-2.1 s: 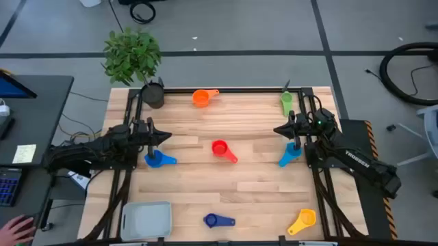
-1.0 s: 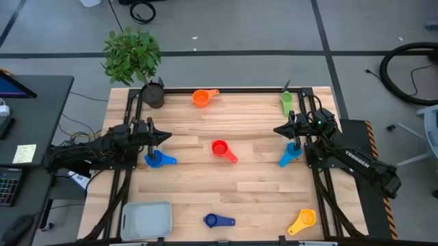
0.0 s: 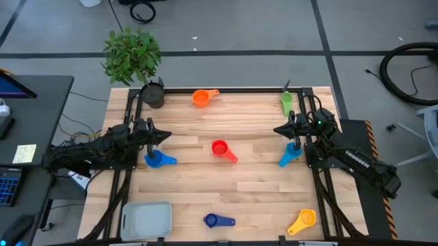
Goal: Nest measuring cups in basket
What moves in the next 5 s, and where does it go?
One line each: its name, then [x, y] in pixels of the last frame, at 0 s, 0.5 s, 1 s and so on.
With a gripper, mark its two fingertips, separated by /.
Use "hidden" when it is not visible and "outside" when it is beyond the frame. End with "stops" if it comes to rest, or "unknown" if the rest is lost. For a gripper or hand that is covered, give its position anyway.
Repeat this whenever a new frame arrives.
robot's left gripper: [172, 133]/[172, 133] [172, 133]/[172, 133] [171, 129]/[171, 129] [160, 119]/[160, 119] [170, 119]/[170, 120] [182, 117]/[185, 123] [199, 110]/[202, 117] [201, 92]/[205, 97] [207, 94]/[212, 97] [206, 96]/[212, 99] [206, 99]/[211, 102]
robot's right gripper: [273, 130]/[273, 129] [273, 130]/[273, 129] [274, 128]/[274, 127] [284, 116]/[284, 115] [288, 114]/[288, 113] [290, 112]/[290, 111] [290, 112]/[290, 111] [290, 109]/[290, 108] stops

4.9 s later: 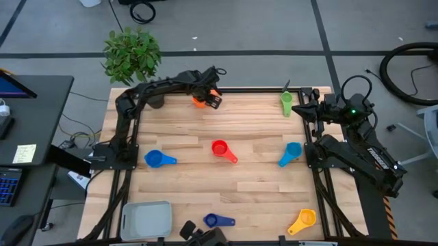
orange measuring cup: [204, 98] [204, 98] [203, 99] [202, 101] [201, 103] [205, 112] [207, 119] [206, 118] stops
robot's left gripper: [206, 99]/[211, 102] [205, 98]/[210, 101] [206, 101]/[211, 104] [206, 105]/[209, 106] [206, 108]/[206, 109] [208, 121]/[209, 121] [212, 126]/[213, 127] [211, 125]/[214, 127] [208, 119]/[211, 121] [196, 113]/[199, 116] [172, 124]/[176, 127]

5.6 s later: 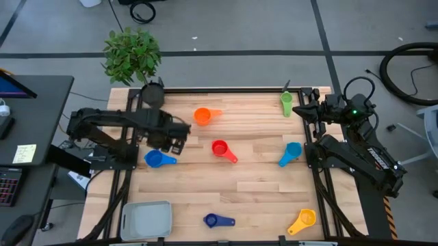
royal blue measuring cup: [158, 159] hidden hidden hidden hidden [155, 159] [171, 138] [193, 108] [207, 103] [207, 110] [206, 111]
robot's left gripper: [160, 149]/[164, 150] [152, 162]/[156, 164] [154, 165]/[157, 167] [156, 164]/[159, 167] [153, 165]/[156, 168] [157, 164]/[157, 165] [178, 147]/[179, 148] [194, 115]/[194, 115] [211, 110]/[211, 111] [209, 116]/[209, 116] [208, 117]/[209, 117]

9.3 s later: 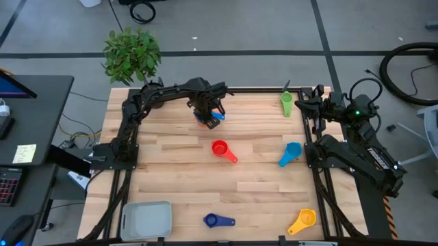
robot's left gripper: [204, 123]/[206, 125] [210, 108]/[212, 110] [201, 92]/[202, 94] [187, 96]/[189, 99] [182, 98]/[183, 101] [164, 96]/[165, 99] [151, 96]/[152, 100] [148, 98]/[149, 101] stops
robot's right gripper: [293, 102]/[293, 101] [294, 101]/[294, 100] [289, 103]/[289, 102] [282, 98]/[282, 97] [265, 102]/[265, 101] [241, 119]/[241, 118] [227, 130]/[227, 130] [221, 140]/[222, 138] [221, 139]/[223, 135] [225, 140]/[227, 136] [224, 144]/[226, 140]

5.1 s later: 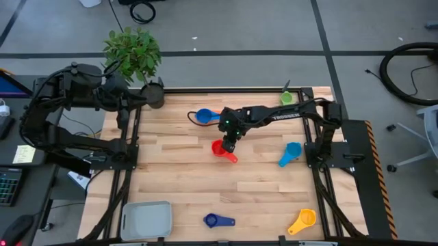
red measuring cup: [223, 150] [223, 150] [223, 149] [222, 149] [222, 149] [222, 149] [227, 150] [228, 150] [230, 146] [224, 126] [218, 113]
robot's right gripper: [223, 145]/[225, 141] [223, 144]/[225, 140] [223, 144]/[225, 140] [223, 144]/[225, 139] [222, 144]/[224, 139] [222, 143]/[224, 138] [223, 148]/[225, 144] [223, 146]/[224, 145] [226, 142]/[226, 141] [217, 118]/[217, 117] [210, 108]/[210, 108]

